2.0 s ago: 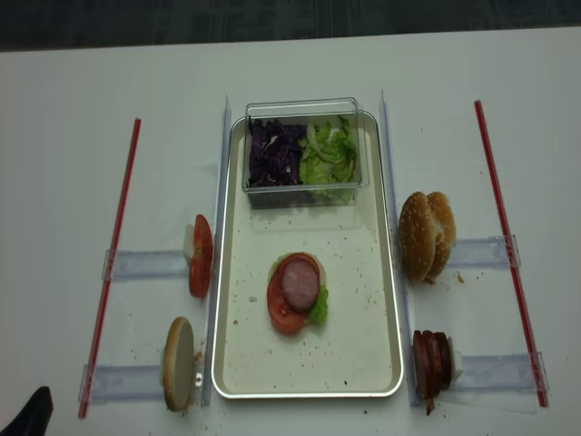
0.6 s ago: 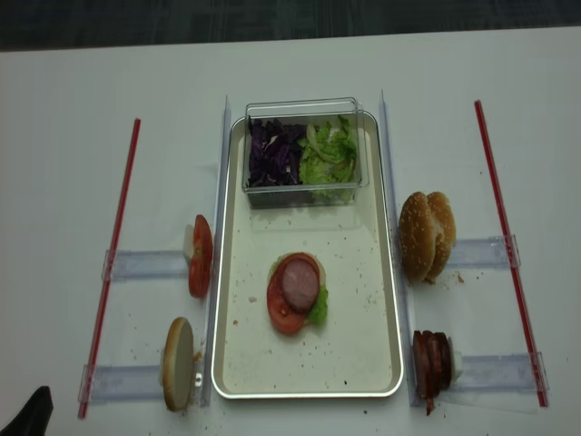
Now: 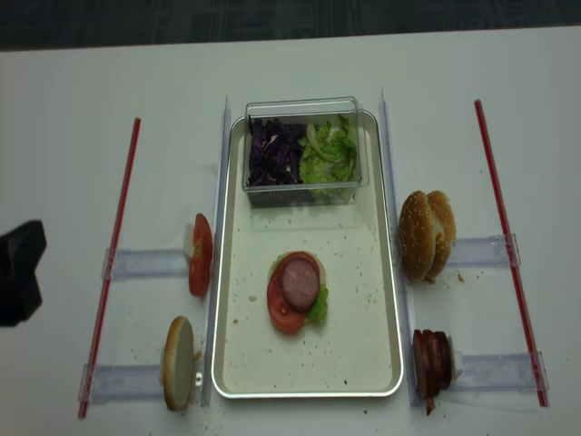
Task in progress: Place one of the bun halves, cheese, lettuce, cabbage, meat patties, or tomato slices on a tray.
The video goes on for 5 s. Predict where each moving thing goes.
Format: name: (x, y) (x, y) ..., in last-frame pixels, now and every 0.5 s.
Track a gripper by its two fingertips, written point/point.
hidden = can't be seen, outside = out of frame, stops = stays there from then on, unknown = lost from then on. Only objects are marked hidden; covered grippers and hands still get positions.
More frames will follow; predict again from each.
black robot gripper: outside (47, 142)/(43, 140) (65, 140)/(60, 138) (96, 136)/(91, 134) (128, 133)/(123, 131) (175, 142)/(168, 140) (221, 152)/(213, 149) (268, 161)/(259, 159) (281, 169)/(256, 161) (285, 153)/(253, 144) (286, 153)/(253, 144)

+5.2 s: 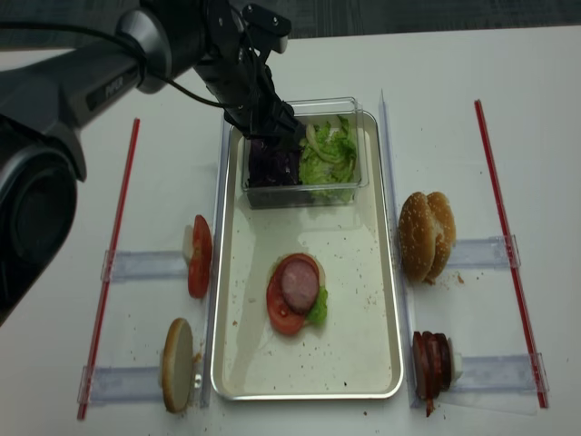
clump of shredded purple cabbage: (275, 152) (275, 152) (275, 152) (275, 152) (275, 153) (275, 154) (275, 149) (275, 140) (274, 132) (274, 129) (273, 127)
black robot gripper: (286, 154)/(253, 144) (285, 161)/(254, 151) (285, 169)/(256, 160) (284, 169)/(258, 161) (279, 166)/(265, 161) (275, 163)/(269, 161) (276, 154)/(271, 152) (279, 141)/(274, 139) (282, 127)/(276, 125) (283, 122)/(278, 120) (283, 120)/(277, 119)

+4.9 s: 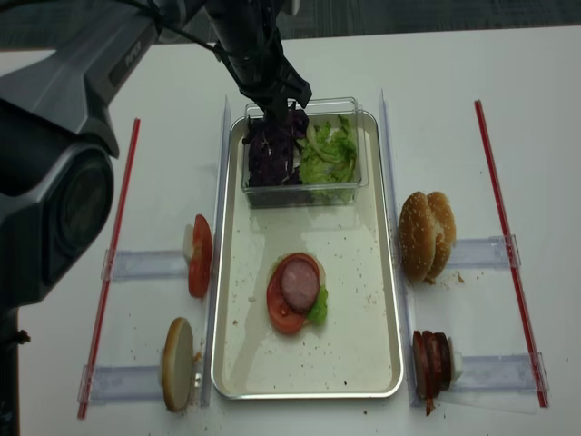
clump of shredded purple cabbage: (274, 131) (272, 116) (289, 106) (293, 111) (286, 176) (284, 258) (286, 273) (288, 284) (291, 289) (289, 293) (286, 296)
black robot gripper: (282, 124)/(277, 122) (284, 110)/(279, 109) (305, 100)/(300, 99) (311, 104)/(306, 102) (306, 167)/(301, 165) (304, 251)/(297, 249) (305, 267)/(299, 265) (306, 278)/(300, 277) (306, 286)/(300, 284) (303, 289)/(297, 287) (301, 291)/(295, 289)

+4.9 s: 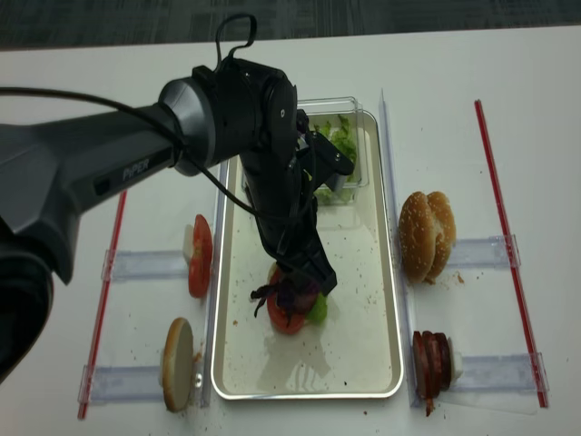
black robot gripper: (300, 291)/(294, 289) (303, 292)/(296, 290) (304, 292)/(298, 291) (307, 293)/(294, 287) (311, 296)/(285, 281) (313, 299)/(279, 276) (313, 300)/(273, 268) (306, 284)/(266, 248) (299, 269)/(259, 228) (274, 245)/(234, 205) (219, 205)/(175, 176)

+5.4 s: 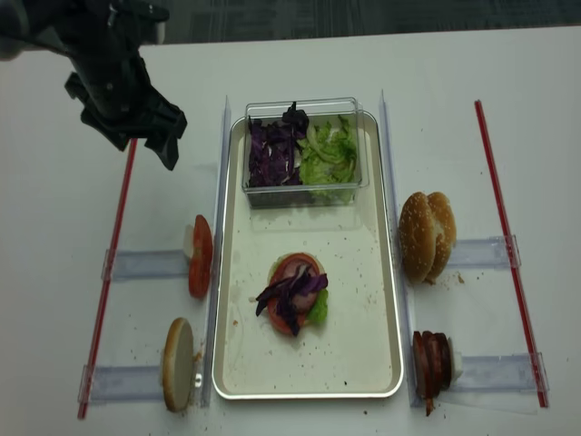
black robot gripper: (171, 170)/(123, 151) (146, 163)/(95, 150) (143, 164)/(92, 153) (135, 142)/(80, 130) (99, 195)/(35, 186) (66, 278)/(1, 269) (58, 361)/(0, 359) (65, 378)/(0, 388) (62, 399)/(0, 409) (58, 396)/(0, 406) (55, 393)/(0, 403)

